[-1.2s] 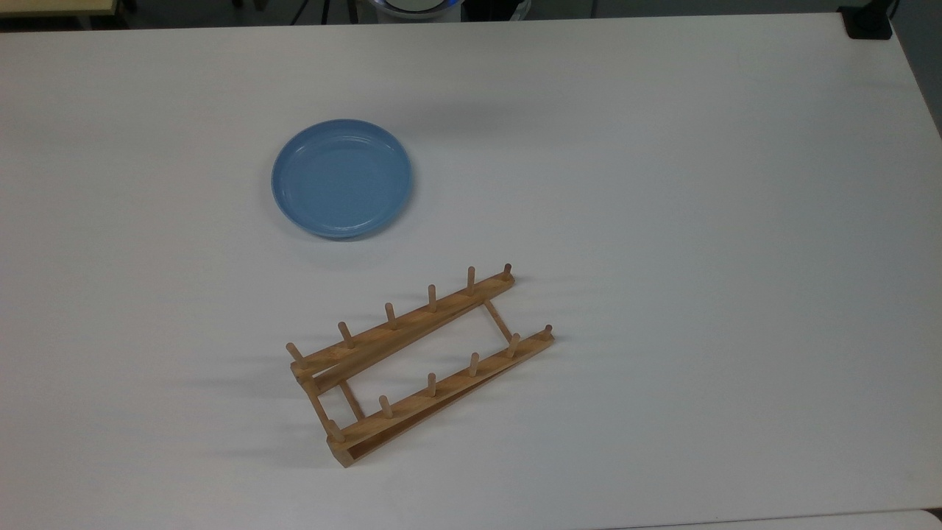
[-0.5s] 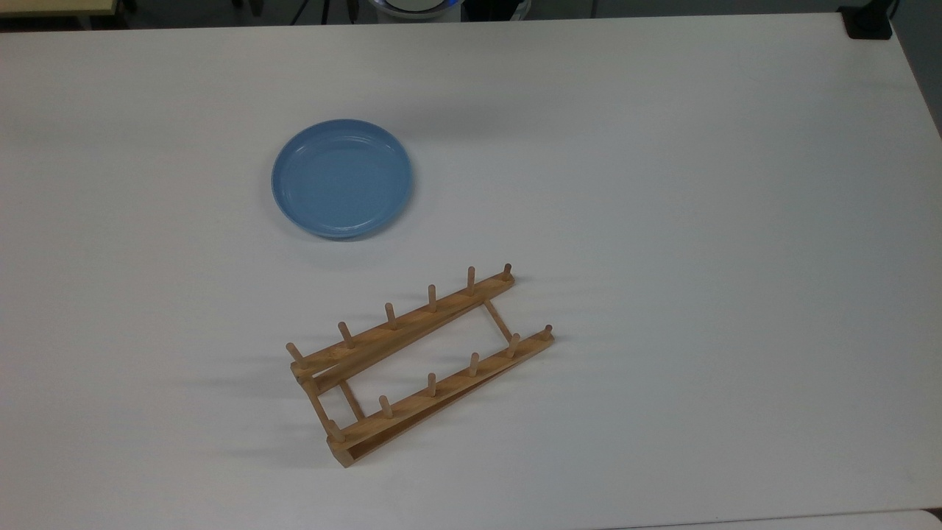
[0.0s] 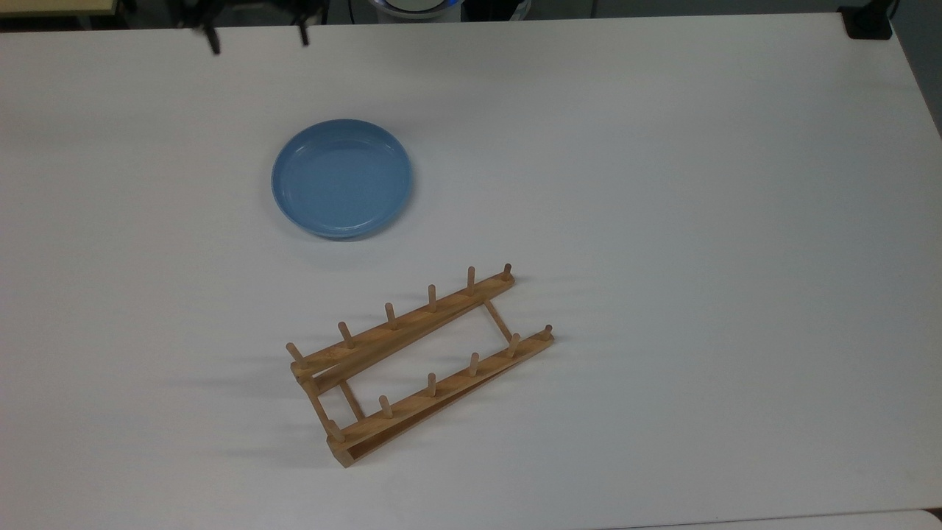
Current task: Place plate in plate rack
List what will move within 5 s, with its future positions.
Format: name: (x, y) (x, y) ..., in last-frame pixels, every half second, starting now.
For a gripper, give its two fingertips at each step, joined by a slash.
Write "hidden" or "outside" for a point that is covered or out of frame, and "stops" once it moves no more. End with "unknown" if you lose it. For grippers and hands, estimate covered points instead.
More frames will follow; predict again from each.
blue plate: (341, 178) (341, 178) (341, 178) (345, 181) (349, 196) (334, 189) (352, 174) (387, 168) (426, 211) (454, 262) (472, 297)
gripper: (225, 48)/(305, 41) (230, 134)/(299, 128) (258, 179)/(317, 178) (270, 196)/(315, 196) (284, 200)/(291, 200) (260, 179)/(264, 180) (245, 154)/(250, 154) (295, 125)/(301, 126) (353, 144)/(358, 147) (394, 204)/(398, 207) (422, 238)/(426, 241)

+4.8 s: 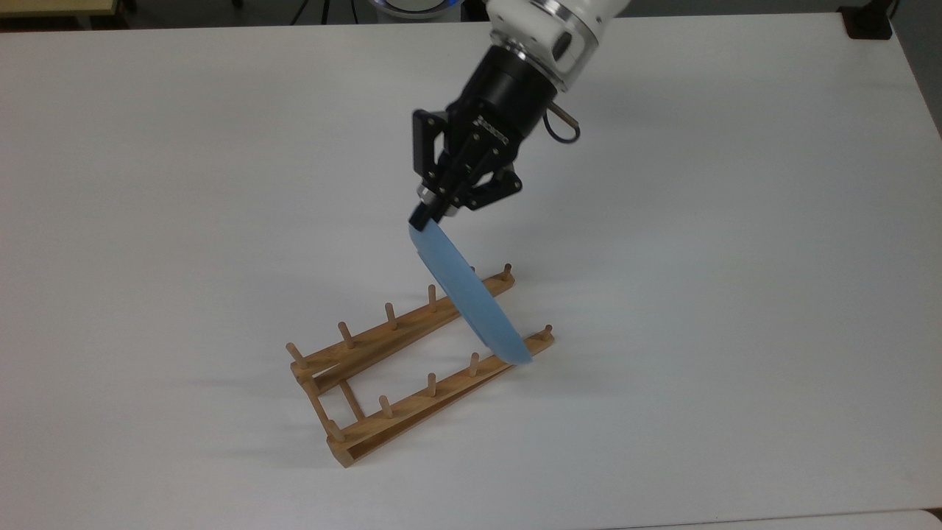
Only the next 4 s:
blue plate: (469, 290) (477, 308) (472, 313) stops
gripper: (413, 226)/(417, 229) (428, 251)/(431, 254) (428, 255)/(441, 264) (402, 234)/(454, 271) (383, 182)/(459, 231) (406, 118)/(483, 160) (388, 34)/(456, 70) (353, 1)/(426, 28) (318, 11)/(402, 14)

